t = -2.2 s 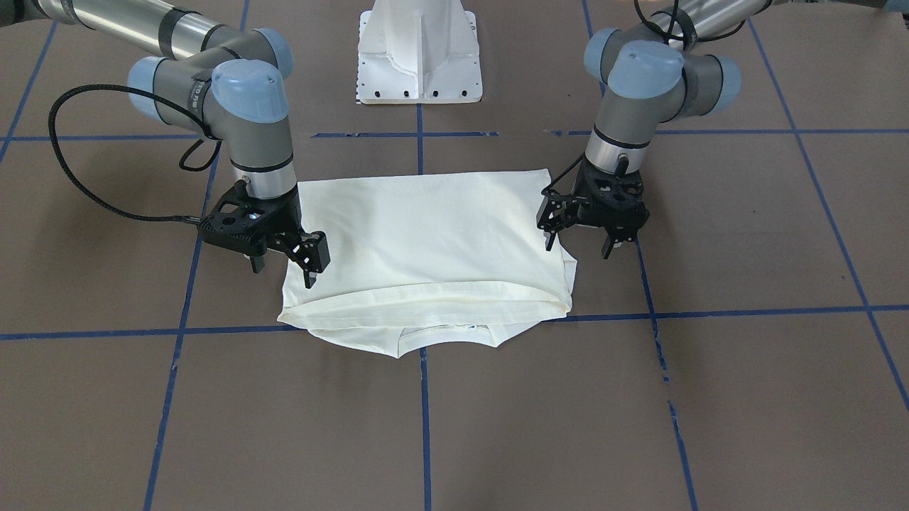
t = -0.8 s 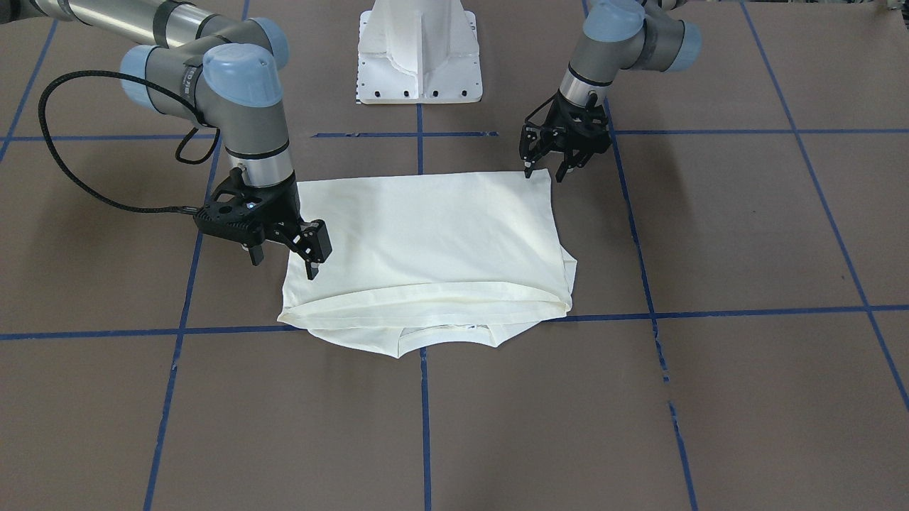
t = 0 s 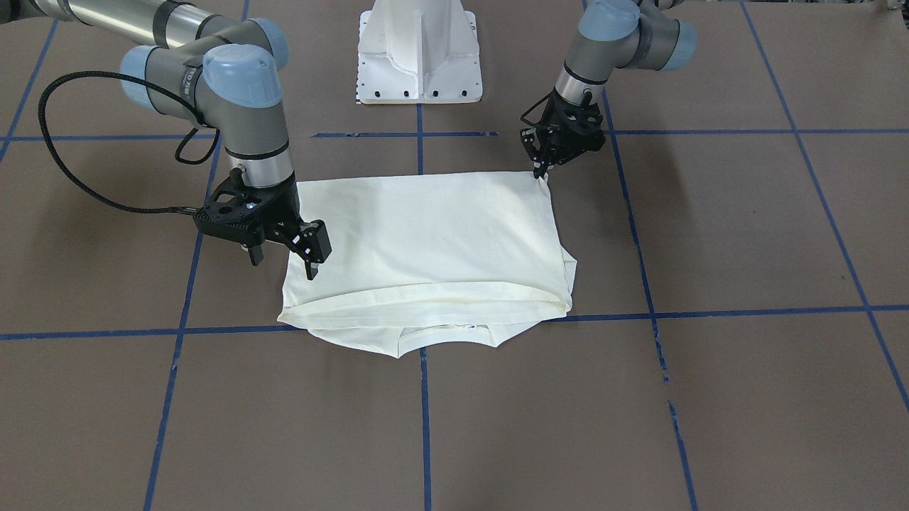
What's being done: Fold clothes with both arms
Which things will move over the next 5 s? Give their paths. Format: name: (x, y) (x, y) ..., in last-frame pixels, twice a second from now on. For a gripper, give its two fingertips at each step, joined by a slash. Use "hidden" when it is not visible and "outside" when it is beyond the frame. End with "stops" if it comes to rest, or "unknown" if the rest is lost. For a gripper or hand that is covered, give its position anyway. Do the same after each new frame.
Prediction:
white T-shirt: (428, 260) (451, 271) (476, 293) (503, 339) (513, 355) (513, 355) (513, 355) (513, 355) (513, 355) (492, 340) (460, 316)
robot's left gripper: (537, 177)/(537, 177) (559, 197)/(559, 197) (625, 295)/(625, 295) (636, 416)/(635, 416) (683, 435)/(661, 431) (695, 402)/(635, 385) (683, 395)/(625, 378) (673, 389)/(616, 374) (673, 389)/(616, 373) (672, 388)/(615, 372) (663, 384)/(607, 369)
robot's right gripper: (311, 276)/(261, 263) (311, 276)/(261, 263) (310, 277)/(260, 264) (311, 275)/(261, 262) (331, 269)/(281, 258) (397, 306)/(357, 293) (419, 300)/(392, 291) (417, 293)/(393, 285) (412, 292)/(395, 286) (401, 285)/(401, 285) (367, 237)/(367, 237)

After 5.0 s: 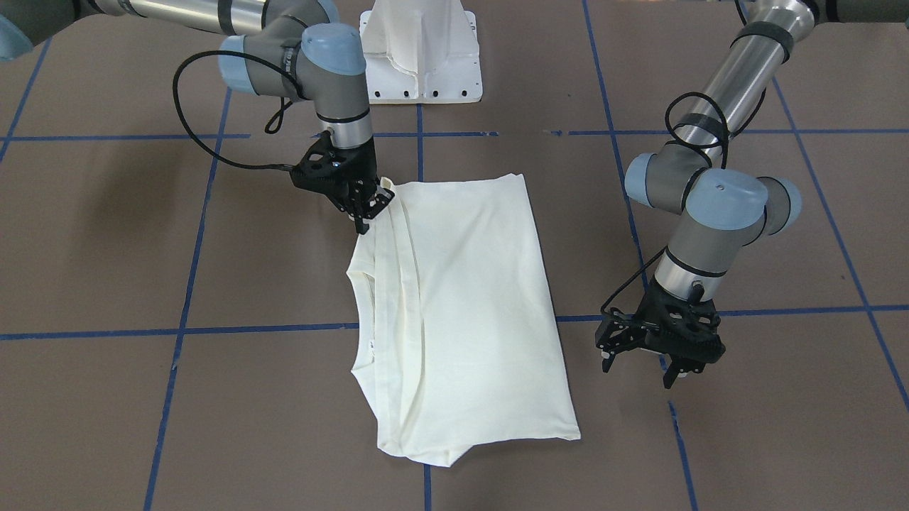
white T-shirt: (459, 315) (426, 291) (413, 281) (413, 281) (413, 281) (411, 281) (409, 280) stops
robot's left gripper: (663, 384)/(607, 369) (654, 380)/(599, 364) (651, 378)/(596, 362) (650, 378)/(595, 362) (648, 376)/(594, 361) (649, 374)/(595, 359) (649, 373)/(595, 358) (643, 369)/(590, 355) (635, 365)/(583, 351) (608, 342)/(557, 328) (534, 223)/(492, 210)
robot's right gripper: (365, 234)/(364, 234) (320, 196)/(319, 196) (345, 180)/(314, 181) (369, 159)/(323, 168) (369, 163)/(339, 170) (363, 166)/(346, 170) (354, 170)/(354, 170) (325, 172)/(325, 172) (335, 163)/(319, 163) (356, 144)/(314, 151) (309, 150)/(270, 156)

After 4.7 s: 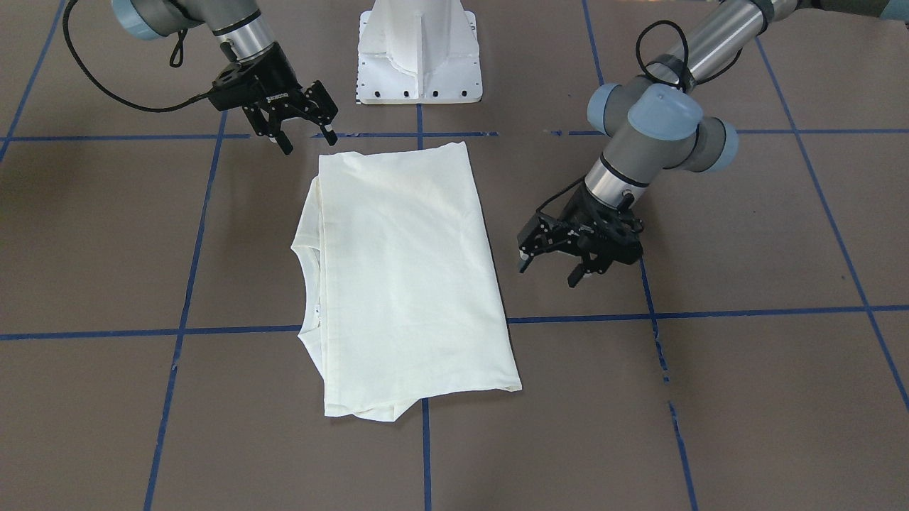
robot's left gripper: (572, 292)/(526, 278) (505, 178)/(465, 170) (479, 146)/(453, 147) (471, 143)/(452, 145) (470, 145)/(451, 148) (469, 147)/(450, 150) (466, 147)/(449, 149) (463, 148)/(451, 150) stops
robot's right gripper: (336, 144)/(295, 152) (299, 154)/(261, 159) (295, 158)/(257, 162) (294, 160)/(257, 163) (294, 159)/(257, 163) (293, 160)/(256, 164) (292, 161)/(255, 164) (292, 161)/(255, 164) (291, 162)/(254, 165) stops

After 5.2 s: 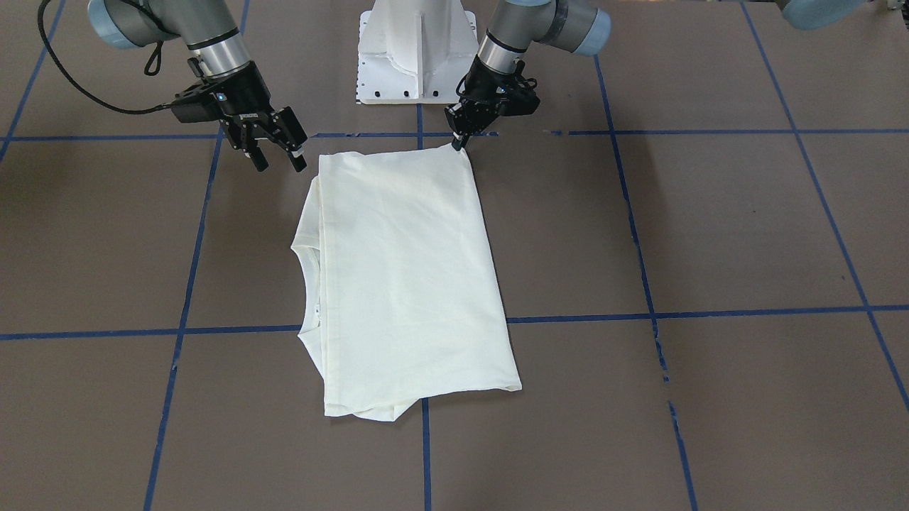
white T-shirt: (403, 277) (403, 277) (403, 276) (403, 275) (403, 275) (405, 256) (408, 219) (410, 183) (412, 174) (413, 198) (415, 218)
robot's left gripper: (457, 149)/(456, 149) (456, 148)/(455, 148) (454, 146)/(453, 147) (452, 145)/(452, 145) (452, 145)/(452, 145) (452, 144)/(451, 144) (446, 107)/(445, 107) (460, 29)/(460, 28) (467, 52)/(467, 51) (473, 116)/(472, 116) (482, 168)/(481, 168)
robot's right gripper: (303, 171)/(268, 170) (337, 178)/(302, 170) (337, 182)/(303, 174) (335, 187)/(303, 179) (329, 187)/(315, 183) (324, 185)/(322, 184) (326, 152)/(324, 152) (326, 79)/(325, 79) (345, 113)/(343, 113) (339, 169)/(338, 168) (338, 216)/(336, 215)

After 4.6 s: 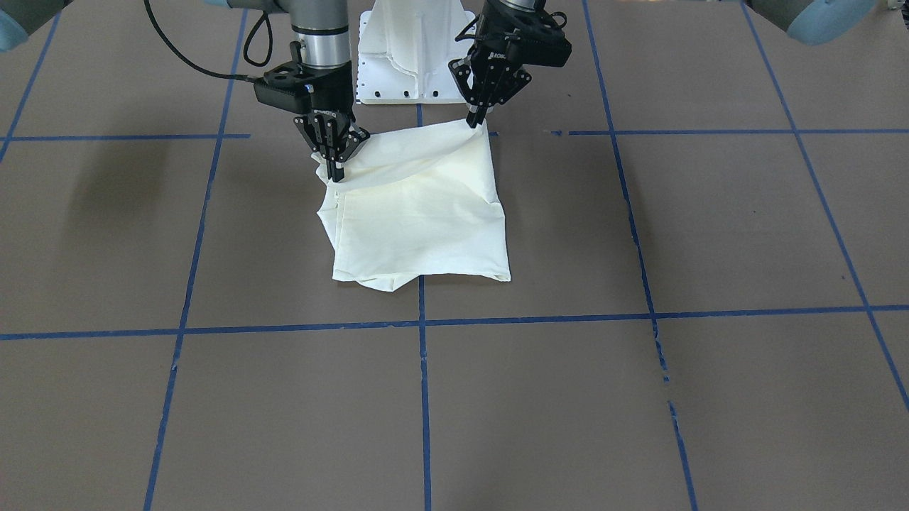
white T-shirt: (413, 203) (416, 222) (415, 228) (415, 231) stops
robot's left gripper: (474, 127)/(473, 127) (482, 178)/(482, 178) (479, 213)/(478, 214) (488, 217)/(467, 217) (498, 202)/(448, 195) (497, 198)/(447, 190) (497, 197)/(447, 189) (497, 196)/(447, 188) (493, 194)/(443, 184) (488, 199)/(445, 172) (482, 206)/(446, 173)
robot's right gripper: (338, 180)/(336, 179) (339, 224)/(337, 224) (336, 243)/(334, 242) (355, 248)/(328, 240) (381, 220)/(332, 212) (384, 202)/(335, 201) (372, 216)/(324, 217) (339, 292)/(286, 287) (309, 342)/(250, 338) (309, 316)/(247, 316) (302, 313)/(241, 313)

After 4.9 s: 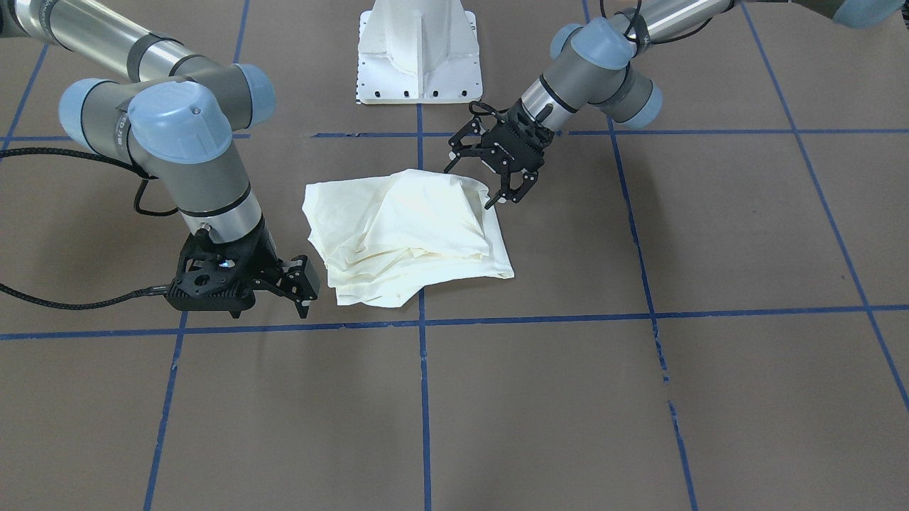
robot's left gripper: (484, 206)/(447, 173) (468, 193)/(436, 159) (457, 173)/(428, 136) (456, 162)/(434, 122) (476, 156)/(455, 115) (482, 158)/(458, 121) (446, 162)/(421, 134) (449, 180)/(422, 158) (453, 186)/(427, 166) (449, 177)/(422, 154) (465, 202)/(436, 182)
robot's right gripper: (303, 313)/(242, 313) (301, 313)/(240, 313) (299, 313)/(239, 313) (295, 314)/(234, 314) (293, 314)/(233, 313) (288, 308)/(228, 308) stops

